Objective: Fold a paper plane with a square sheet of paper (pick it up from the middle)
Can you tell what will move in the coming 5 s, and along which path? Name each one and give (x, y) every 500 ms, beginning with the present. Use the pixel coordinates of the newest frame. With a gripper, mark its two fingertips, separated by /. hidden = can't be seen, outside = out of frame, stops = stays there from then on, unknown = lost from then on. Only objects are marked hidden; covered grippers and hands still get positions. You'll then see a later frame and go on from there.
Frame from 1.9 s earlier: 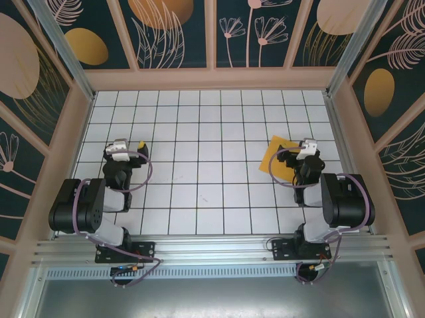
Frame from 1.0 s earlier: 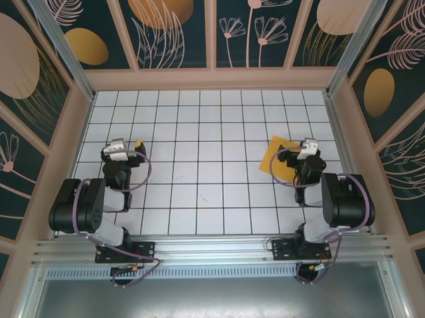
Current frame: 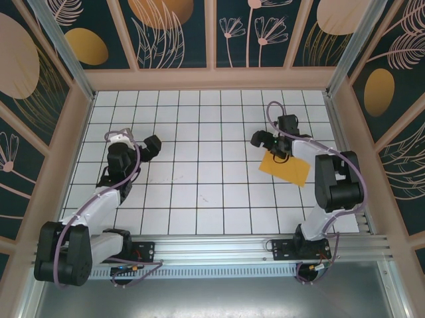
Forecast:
orange square sheet of paper: (288, 160) (274, 161) (260, 163) (255, 163) (255, 163) (254, 163) (254, 162) (241, 158) (220, 159) (225, 166) (229, 167)
robot's left gripper: (138, 145)/(155, 137) (139, 155)/(157, 147) (141, 156)/(159, 148) (174, 162)/(191, 158) (187, 164)/(204, 161) (187, 163)/(204, 160) (188, 163)/(204, 160) (184, 158)/(200, 153) (178, 153)/(195, 147) (184, 156)/(201, 152) (195, 158)/(210, 153)
robot's right gripper: (255, 141)/(272, 150) (244, 149)/(263, 155) (218, 164)/(237, 163) (244, 156)/(265, 157) (243, 162)/(264, 162) (245, 162)/(263, 163) (247, 162)/(260, 162) (235, 155)/(244, 156) (217, 155)/(224, 158) (225, 162)/(232, 166) (230, 164)/(242, 170)

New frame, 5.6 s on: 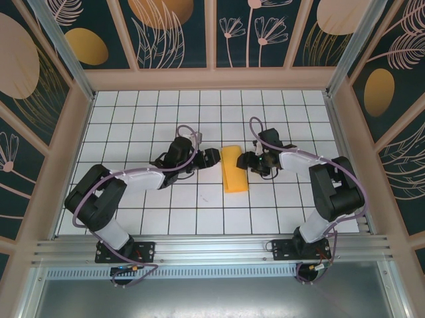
robot's left gripper: (209, 157)/(220, 155) (211, 161)/(218, 159) (212, 163)/(218, 160) (213, 163)/(218, 160) (214, 162)/(218, 160) (214, 162)/(218, 160) (216, 162)/(219, 160) (216, 161)/(219, 159) (220, 158)/(221, 157) (218, 157)/(219, 156) (211, 154)/(212, 153)

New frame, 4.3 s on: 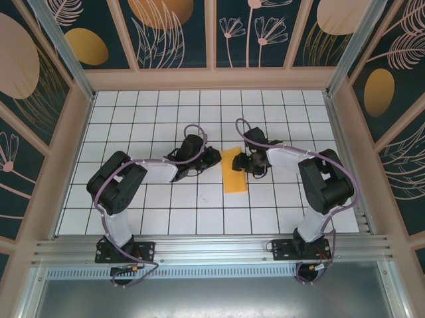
robot's left gripper: (219, 157)/(221, 156) (214, 156)/(216, 155) (211, 154)/(212, 153) (220, 158)/(220, 157) (227, 160)/(227, 160) (226, 165)/(226, 165) stops
robot's right gripper: (237, 168)/(249, 171) (236, 168)/(249, 171) (236, 169)/(249, 171) (236, 168)/(249, 171) (236, 168)/(249, 171) (236, 168)/(249, 171) (236, 168)/(249, 171) (239, 155)/(250, 158) (233, 163)/(235, 163) (238, 169)/(240, 170) (237, 166)/(240, 167)

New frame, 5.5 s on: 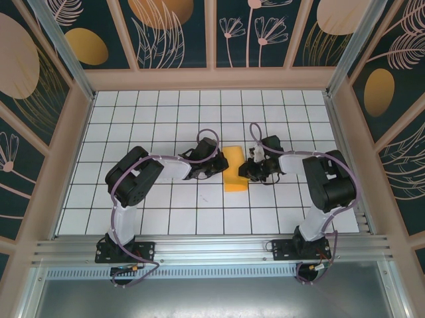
robot's right gripper: (238, 175)/(241, 177) (238, 173)/(241, 175) (240, 183)/(242, 184) (241, 187)/(243, 189) (239, 159)/(241, 160) (239, 163)/(241, 164) (238, 149)/(240, 151) (239, 152)/(241, 154) (238, 144)/(240, 146) stops

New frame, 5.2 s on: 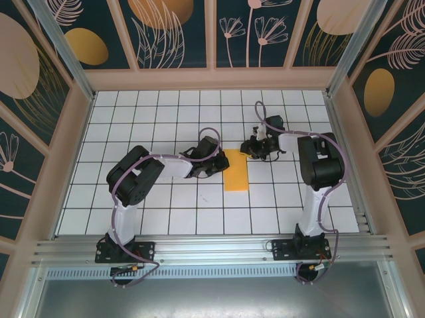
robot's right gripper: (240, 152)/(242, 153) (240, 149)/(242, 151) (241, 168)/(243, 169) (240, 170)/(242, 171) (242, 177)/(244, 179) (242, 187)/(245, 189) (241, 164)/(243, 166) (241, 165)/(243, 167) (239, 155)/(241, 157) (238, 147)/(241, 149) (238, 149)/(241, 150)

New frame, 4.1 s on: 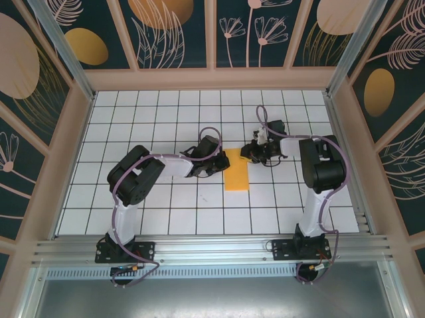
robot's left gripper: (227, 165)/(228, 165) (227, 165)/(228, 165) (227, 165)/(228, 165) (220, 158)/(225, 156) (198, 161)/(203, 158) (199, 160)/(205, 157) (201, 160)/(206, 157) (205, 164)/(211, 161) (212, 166)/(217, 163) stops
robot's right gripper: (239, 156)/(242, 157) (238, 143)/(240, 145) (238, 149)/(241, 150) (246, 142)/(254, 145) (240, 169)/(249, 172) (236, 175)/(245, 178) (239, 169)/(247, 171) (239, 169)/(243, 171) (242, 171)/(246, 172) (240, 167)/(242, 168) (241, 173)/(243, 174)

